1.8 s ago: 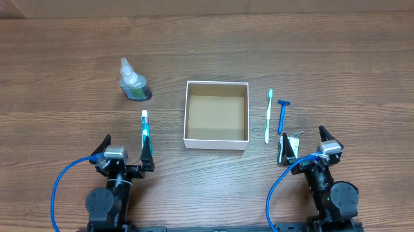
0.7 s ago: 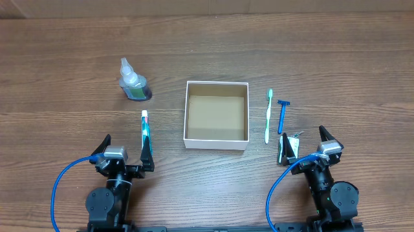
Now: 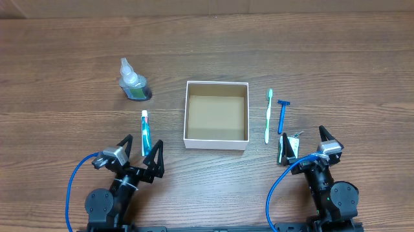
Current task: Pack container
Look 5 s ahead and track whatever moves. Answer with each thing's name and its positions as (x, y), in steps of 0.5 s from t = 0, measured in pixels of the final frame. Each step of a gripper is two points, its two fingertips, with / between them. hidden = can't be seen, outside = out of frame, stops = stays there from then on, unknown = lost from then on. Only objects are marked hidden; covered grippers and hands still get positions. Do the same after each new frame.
clear soap pump bottle: (134, 84) (134, 84) (134, 84) (134, 84) (134, 84) (134, 84) (134, 84) (152, 86) (181, 89) (207, 92) hidden
left gripper: (131, 135)/(161, 140) (107, 106)/(146, 108) (91, 80)/(135, 78) (104, 68)/(142, 66) (109, 69)/(141, 67) (116, 69)/(142, 68) (120, 70)/(141, 68) (140, 71)/(158, 71) (170, 73)/(188, 75) (197, 76)/(215, 80) (205, 81)/(221, 87)

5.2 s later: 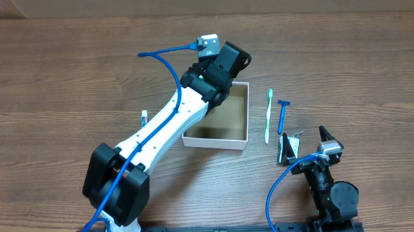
teal toothpaste tube: (146, 133) (146, 133) hidden (146, 133) (146, 133) (146, 133) (146, 133) (146, 133) (146, 133) (142, 126) (166, 120)
left gripper: (205, 84)/(221, 90) (197, 82)/(215, 88) (183, 83)/(214, 90) (150, 92)/(194, 99) (141, 116)/(180, 119) (135, 129)/(169, 130) (133, 137)/(163, 137) (135, 135)/(164, 136) (142, 136)/(152, 136) (138, 125)/(150, 125) (162, 121)/(174, 122)

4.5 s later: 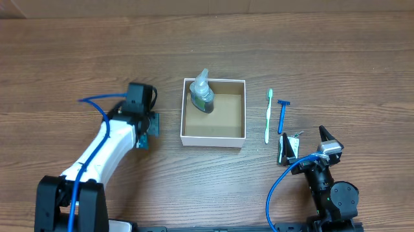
teal toothpaste tube: (142, 126) (166, 120) (190, 114) (201, 111) (197, 119) stops
left gripper: (138, 125)/(150, 125) (162, 121)/(174, 122) (186, 117)/(197, 120) (197, 113)/(206, 115) (182, 117)/(200, 121) (124, 120)/(150, 124) stops
right gripper: (285, 133)/(321, 126) (285, 133)/(321, 126) (285, 133)/(321, 126) (285, 133)/(321, 126) (285, 133)/(321, 126) (285, 133)/(321, 126) (285, 133)/(321, 126) (282, 134)/(315, 127) (279, 135)/(304, 130) (286, 139)/(317, 138) (290, 138)/(323, 139)

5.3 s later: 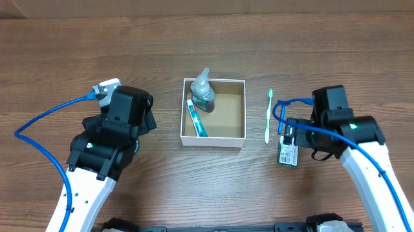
green and white packet: (289, 151) (289, 151) (289, 151) (289, 151) (292, 155) (284, 131) (257, 128) (229, 126) (217, 125) (226, 126) (226, 126)
right gripper: (287, 133)/(321, 134) (279, 128)/(310, 130) (278, 139)/(306, 141) (277, 148)/(303, 150) (283, 150)/(302, 151) (275, 127)/(294, 129) (248, 125)/(267, 126) (220, 124)/(240, 122) (214, 125)/(237, 122) (240, 126)/(269, 124) (268, 113)/(293, 117)

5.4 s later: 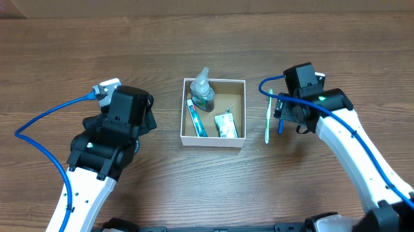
blue razor: (282, 116) (282, 116) (282, 116) (284, 116) (287, 117) (297, 108) (256, 110) hidden hidden (234, 119) (234, 119)
right gripper: (277, 108)/(299, 112) (270, 113)/(292, 116) (273, 114)/(292, 116) (277, 116)/(291, 117) (282, 118)/(290, 119) (291, 116)/(300, 118) (252, 126)/(261, 126) (222, 122)/(232, 121) (244, 113)/(259, 113) (259, 107)/(280, 109) (257, 108)/(277, 109)

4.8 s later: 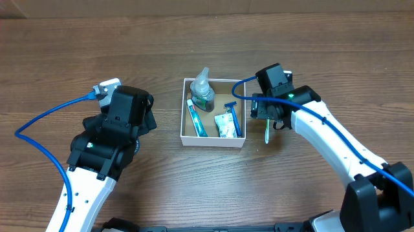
green and white toothbrush: (268, 116) (268, 116) (269, 116) (271, 116) (275, 111) (272, 106) (251, 108) (231, 109) stops
right gripper: (254, 108)/(274, 108) (263, 108)/(281, 110) (263, 111)/(277, 113) (267, 113)/(275, 113) (271, 110)/(279, 110) (267, 106)/(275, 105) (247, 108)/(255, 107) (226, 110)/(235, 108) (227, 112)/(235, 110) (226, 110)/(234, 108) (222, 113)/(234, 111)

